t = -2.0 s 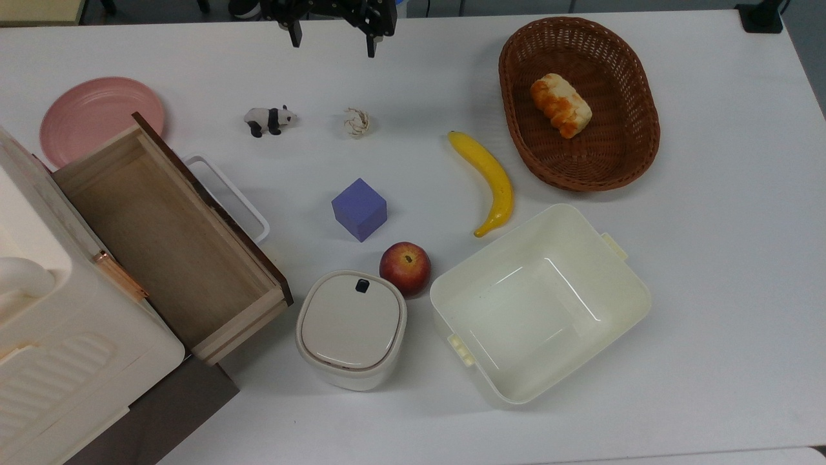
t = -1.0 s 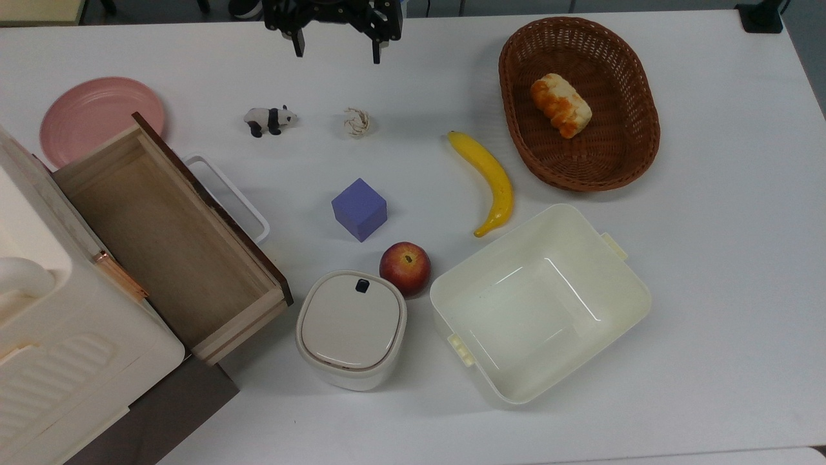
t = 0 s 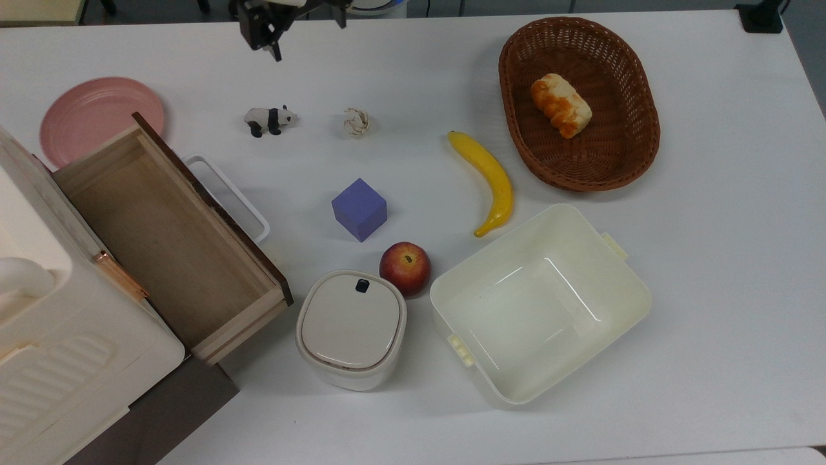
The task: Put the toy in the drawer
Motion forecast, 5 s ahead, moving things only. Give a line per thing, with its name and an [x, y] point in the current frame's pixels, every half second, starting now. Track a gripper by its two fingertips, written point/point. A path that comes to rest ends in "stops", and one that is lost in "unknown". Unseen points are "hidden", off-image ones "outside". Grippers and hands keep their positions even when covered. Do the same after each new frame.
gripper: [275, 54]/[334, 23] [285, 74]/[329, 40] [256, 77]/[287, 37] [257, 125]/[279, 81] [260, 131]/[279, 86] [252, 128]/[272, 83] [249, 121]/[280, 81] [241, 125]/[265, 83] [242, 127]/[263, 87] [244, 132]/[265, 91] [244, 141]/[266, 99]

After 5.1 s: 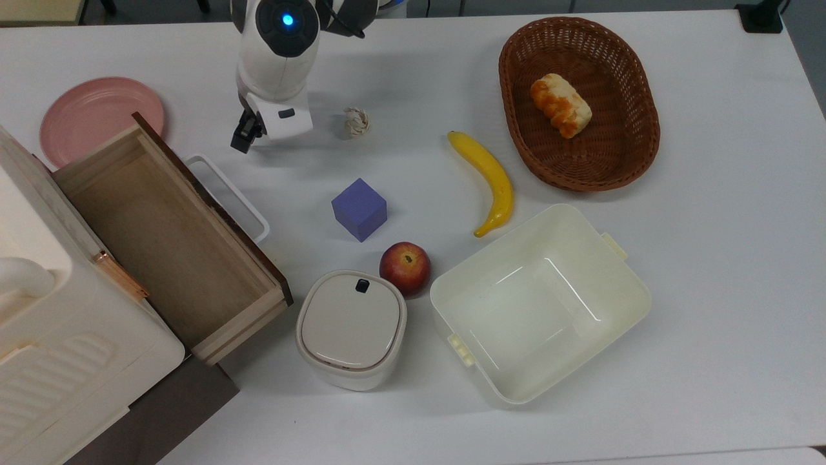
toy panda: [270, 121] [270, 121] [270, 121] [271, 124] [271, 124] [268, 128] [264, 140] [271, 151] [236, 153] [211, 170] [179, 199]
gripper: [244, 141]/[266, 100] [246, 142]/[271, 100] [250, 141]/[272, 100] [255, 131]/[264, 114] [255, 131]/[264, 114] [252, 134]/[262, 116] [254, 149]/[270, 133] [266, 157]/[290, 147] [214, 150]/[243, 142] [198, 165]/[228, 163] [145, 165]/[170, 168]

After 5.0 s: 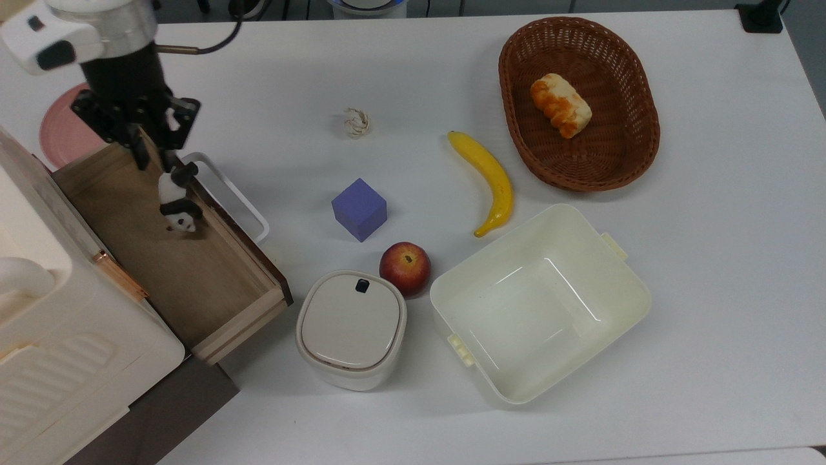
toy panda: [179, 199] [179, 199] [179, 199] [179, 199] [182, 200] [182, 200] [179, 203] [174, 200] [165, 192] [157, 196] [131, 194]
gripper: [145, 165]/[170, 168] [129, 170]/[133, 170] [132, 172]/[143, 173] [119, 174]/[170, 180] [149, 195]/[199, 198] [158, 198]/[199, 201] [164, 200]/[193, 201] [159, 199]/[189, 200] [152, 187]/[183, 188] [140, 196]/[170, 198] [117, 194]/[147, 197]

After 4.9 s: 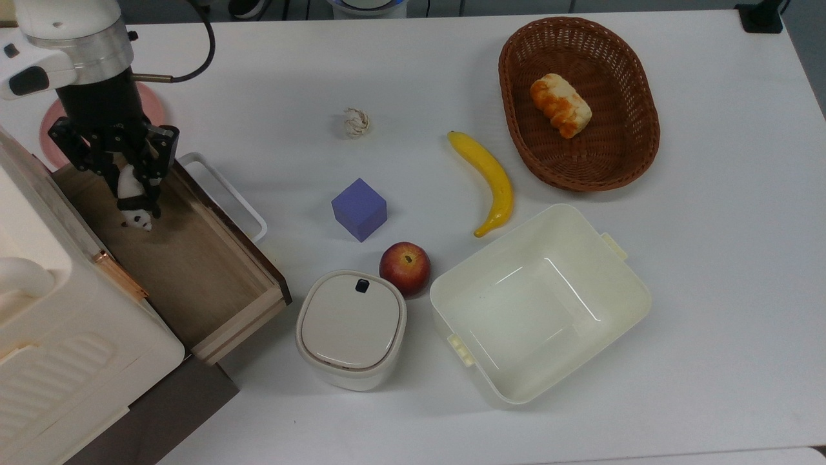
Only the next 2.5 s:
toy panda: [137, 198] [116, 187] [102, 207] [124, 207] stops
gripper: [123, 194]/[153, 197] [93, 193]/[143, 198] [123, 191]/[193, 195] [202, 142]/[272, 153] [263, 69]/[335, 80] [296, 47]/[366, 50]

